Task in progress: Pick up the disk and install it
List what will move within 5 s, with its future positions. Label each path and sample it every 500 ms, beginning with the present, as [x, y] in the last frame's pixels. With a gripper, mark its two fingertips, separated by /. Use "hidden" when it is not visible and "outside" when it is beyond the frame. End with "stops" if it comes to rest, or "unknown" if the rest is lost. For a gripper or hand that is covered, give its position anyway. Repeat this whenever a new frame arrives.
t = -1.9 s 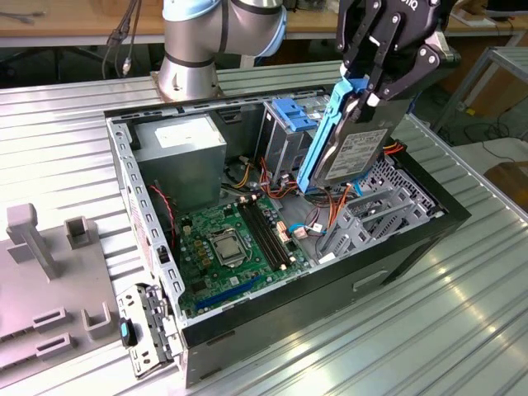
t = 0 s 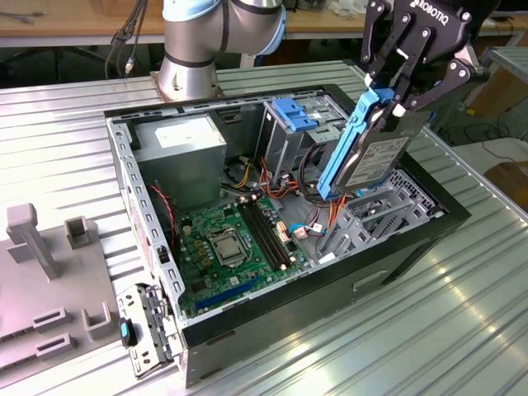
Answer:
hard disk in blue caddy: [380, 141] [391, 140] [396, 142] [401, 145] [403, 146] [407, 148] [410, 150] [413, 153] [413, 155] [412, 158] [412, 163]
gripper: [373, 109]/[388, 125] [385, 108]/[399, 123] [388, 109]/[403, 124] [394, 113]/[409, 128] [397, 114]/[412, 129] [401, 114]/[416, 129] [402, 117]/[417, 132] [407, 120]/[423, 136] [407, 123]/[422, 138] [407, 127]/[422, 142] [406, 131]/[421, 146]

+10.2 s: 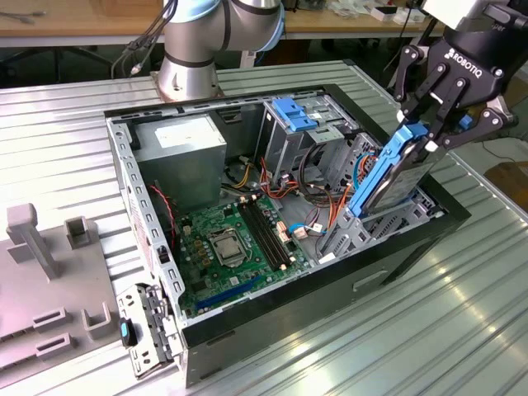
hard disk in blue caddy: [408, 171] [407, 173] [405, 176] [404, 177] [403, 179] [401, 181] [399, 183] [398, 185] [396, 186] [395, 188] [393, 190]
gripper: [402, 139]/[417, 155] [401, 142]/[416, 157] [399, 145]/[413, 160] [397, 147]/[412, 162] [396, 149]/[410, 164] [394, 152]/[408, 167] [393, 154]/[407, 169] [391, 156]/[405, 171] [390, 159]/[404, 173] [389, 161]/[402, 176] [387, 163]/[400, 178]

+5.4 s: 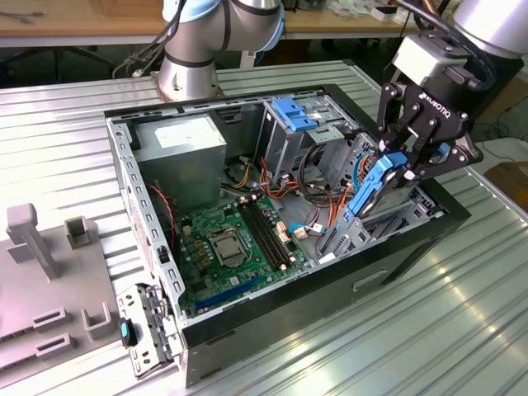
hard disk in blue caddy: [392, 191] [391, 193] [389, 194] [388, 196] [387, 197] [386, 198] [384, 199] [383, 200] [382, 201] stops
gripper: [386, 165]/[399, 180] [384, 167]/[397, 182] [383, 169]/[396, 184] [382, 170]/[395, 185] [381, 172]/[394, 186] [381, 173]/[393, 188] [379, 175]/[392, 189] [379, 176]/[391, 191] [378, 178]/[390, 192] stops

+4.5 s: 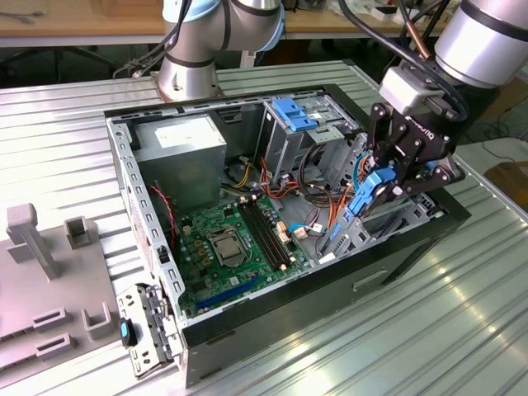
hard disk in blue caddy: [381, 203] [380, 204] [379, 205] [378, 207] [377, 208] [376, 210] [376, 210] [376, 210] [376, 210] [372, 215] [368, 220]
gripper: [376, 179]/[389, 194] [375, 181]/[388, 195] [374, 183]/[386, 197] [373, 184]/[385, 199] [372, 186]/[384, 200] stops

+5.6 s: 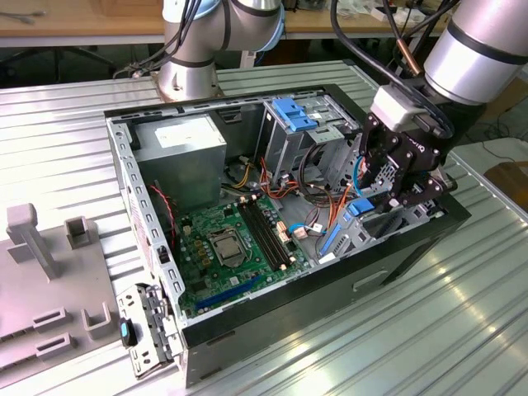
gripper: [369, 184]/[386, 206] [369, 185]/[386, 205] [377, 192]/[381, 197] [389, 191]/[389, 192] [390, 191]/[390, 191] [390, 191]/[391, 191] [391, 191]/[391, 191] [396, 183]/[396, 184] [397, 182]/[398, 182] [398, 182]/[398, 182] [412, 177]/[413, 177]

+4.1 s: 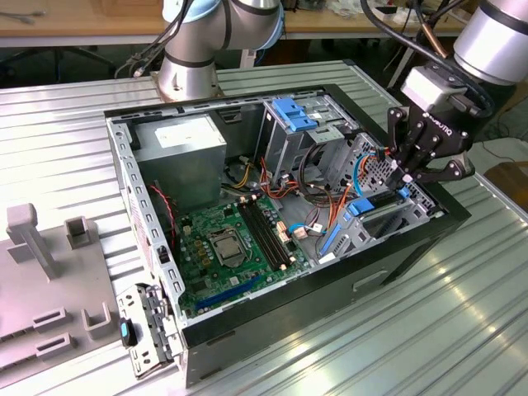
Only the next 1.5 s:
gripper: [397, 182]/[398, 182] [399, 182]/[399, 182] [415, 176]/[415, 177] [419, 175]/[419, 175]

